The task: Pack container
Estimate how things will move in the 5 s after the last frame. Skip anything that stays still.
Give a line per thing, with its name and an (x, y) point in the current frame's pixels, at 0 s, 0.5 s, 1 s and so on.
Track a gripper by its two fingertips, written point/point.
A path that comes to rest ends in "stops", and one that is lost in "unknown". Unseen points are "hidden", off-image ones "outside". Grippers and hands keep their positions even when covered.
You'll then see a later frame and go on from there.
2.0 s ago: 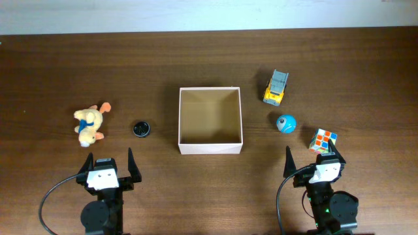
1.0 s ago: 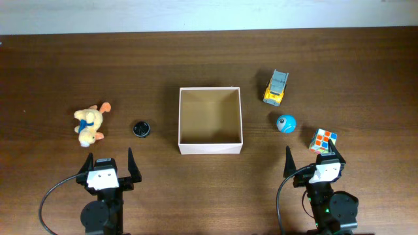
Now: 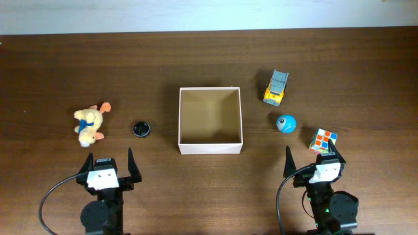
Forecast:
robot's right gripper: (288, 147)/(323, 142) (288, 147)/(323, 142) (288, 144)/(323, 137) (287, 114)/(324, 109) (267, 92)/(298, 92) (291, 110)/(325, 116) (303, 112)/(336, 128) (318, 127)/(346, 148) (305, 113)/(336, 125) (301, 129)/(328, 138) (304, 122)/(333, 132)

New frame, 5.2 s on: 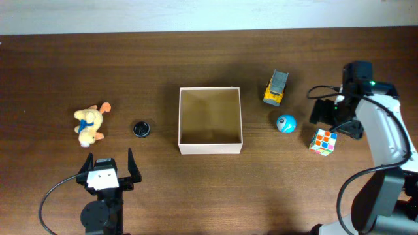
multicolored puzzle cube: (323, 142) (323, 142) (323, 142) (323, 142) (323, 142) (323, 142) (323, 142) (323, 142) (324, 138) (327, 133) (337, 110)
robot's right gripper: (315, 121)/(345, 132) (317, 121)/(346, 131) (308, 132)/(336, 141) (307, 137)/(332, 145) (308, 137)/(330, 144) (306, 146)/(326, 152) (308, 142)/(330, 148) (314, 141)/(330, 145) (317, 140)/(328, 143) (317, 134)/(331, 138) (328, 109)/(342, 112)

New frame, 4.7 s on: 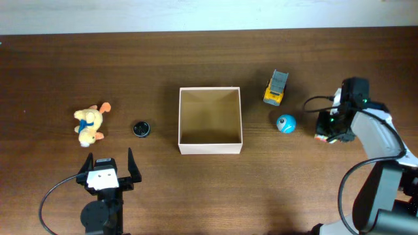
multicolored puzzle cube: (328, 131) (336, 96) (309, 71) (261, 80) (232, 85) hidden (223, 106) (227, 107) (229, 108) hidden hidden
robot's right gripper: (320, 129)/(333, 132) (333, 94)/(348, 97) (288, 72)/(303, 70) (236, 72)/(250, 67) (220, 88)/(232, 83) (214, 99)/(227, 96) (214, 108)/(227, 106) (215, 105)/(230, 103) (209, 101)/(227, 99) (189, 115)/(209, 107) (191, 122)/(210, 114)

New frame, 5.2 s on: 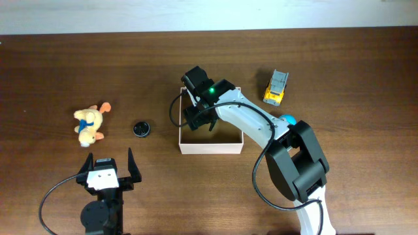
robot's right gripper: (192, 122)/(210, 113) (197, 121)/(215, 111) (194, 122)/(212, 112) (184, 109)/(206, 97) (221, 62)/(251, 59) (263, 73)/(290, 83) (262, 76)/(289, 87) (263, 85)/(289, 94) (265, 87)/(286, 91) (266, 87)/(282, 90) (264, 82)/(280, 87)

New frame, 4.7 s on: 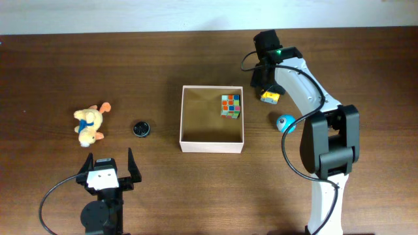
yellow and grey toy truck: (272, 86) (272, 86) (274, 87) (274, 87) (274, 86) (274, 86) (274, 85) (274, 81) (275, 59) (254, 53) (226, 76)
robot's right gripper: (260, 82)/(277, 86) (267, 83)/(283, 88) (269, 84)/(280, 88) (269, 85)/(280, 87) (269, 82)/(279, 84) (269, 83)/(280, 83) (270, 83)/(279, 83) (270, 80)/(278, 81) (272, 52)/(281, 53) (250, 42)/(260, 41) (216, 77)/(225, 74)

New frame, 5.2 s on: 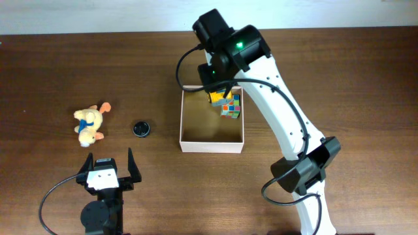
yellow and grey toy truck: (216, 88) (210, 98) (204, 108) (199, 109) (196, 106) (195, 105) (192, 110) stops
robot's right gripper: (210, 84)/(220, 81) (208, 100)/(216, 97) (196, 108)/(204, 105) (191, 104)/(199, 101) (192, 106)/(200, 104) (190, 102)/(198, 101) (181, 102)/(206, 98) (186, 109)/(209, 105) (196, 113)/(206, 110) (197, 110)/(202, 109) (204, 108)/(208, 107)

